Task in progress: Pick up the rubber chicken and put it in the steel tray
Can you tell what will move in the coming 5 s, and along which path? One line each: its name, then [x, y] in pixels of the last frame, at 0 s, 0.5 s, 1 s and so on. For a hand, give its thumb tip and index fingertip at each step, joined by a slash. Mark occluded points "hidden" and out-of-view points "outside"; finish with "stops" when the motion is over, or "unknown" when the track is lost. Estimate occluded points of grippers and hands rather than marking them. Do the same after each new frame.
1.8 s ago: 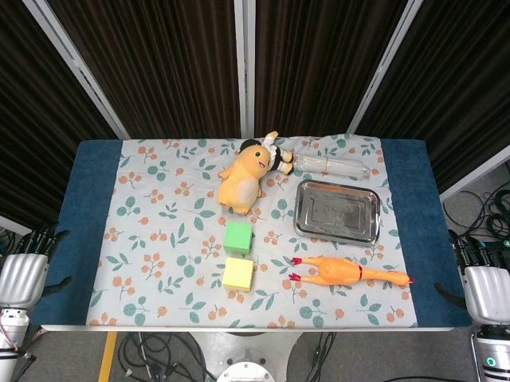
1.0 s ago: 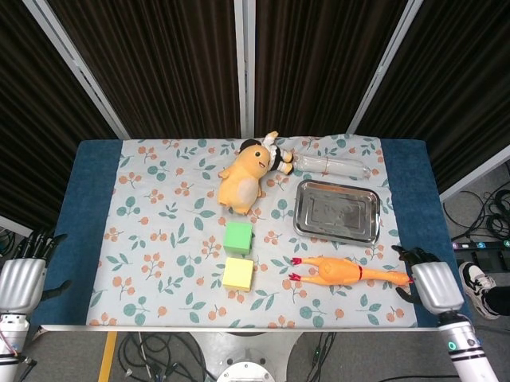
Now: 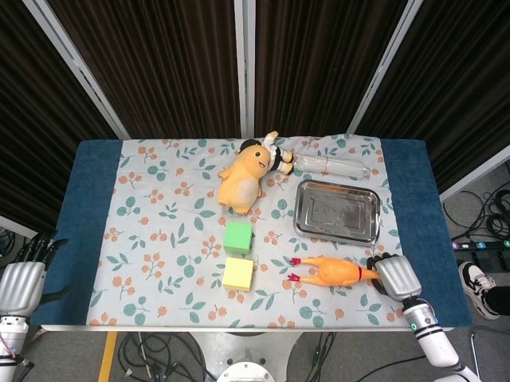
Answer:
orange rubber chicken: [347, 272] [331, 258] [286, 241] [242, 226] [223, 218] [216, 216] [211, 219] [211, 219] [214, 217] [212, 219] [210, 220]
left robot hand: [71, 286]/[69, 240] [103, 266]/[104, 217] [146, 249]/[153, 198] [181, 244]/[193, 194] [197, 246]/[211, 198] [200, 242]/[212, 202] [197, 233]/[200, 205] [197, 231]/[195, 206] [196, 236]/[203, 199] [196, 232]/[200, 203] [195, 228]/[195, 206]
right robot hand: [372, 280]/[369, 264] [361, 264]/[353, 249] [312, 242]/[301, 230] [262, 225]/[251, 213] [237, 218]/[227, 205] [227, 216]/[217, 204] [220, 227]/[211, 218] [219, 229]/[212, 219] [226, 220]/[217, 208] [222, 227]/[213, 217] [219, 233]/[210, 225]

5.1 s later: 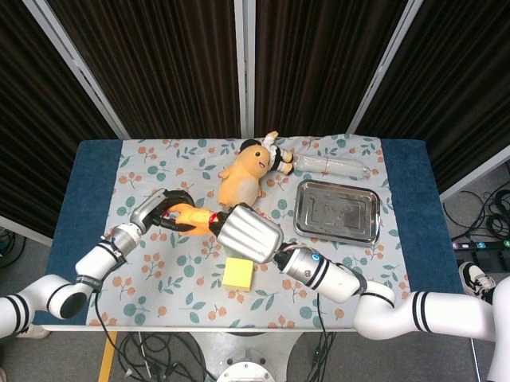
orange rubber chicken: [210, 220] [222, 214] [269, 204] [348, 197] [347, 204] [347, 209] [351, 213] [362, 213] [365, 211] [353, 213] [352, 213]
left robot hand: [195, 228]/[194, 206] [189, 228]/[192, 187] [169, 229]/[171, 182] [150, 233]/[147, 187] [151, 234]/[149, 189] [154, 236]/[152, 190] [156, 236]/[154, 190] [150, 236]/[149, 190] [147, 234]/[145, 188] [140, 236]/[136, 190] [112, 244]/[109, 197]
right robot hand: [219, 233]/[210, 225] [237, 220]/[227, 209] [300, 213]/[291, 195] [375, 210]/[375, 196] [373, 218]/[374, 204] [372, 223]/[374, 210] [375, 227]/[374, 213] [389, 225]/[387, 209] [392, 225]/[389, 202] [384, 233]/[379, 185] [420, 246]/[420, 198]

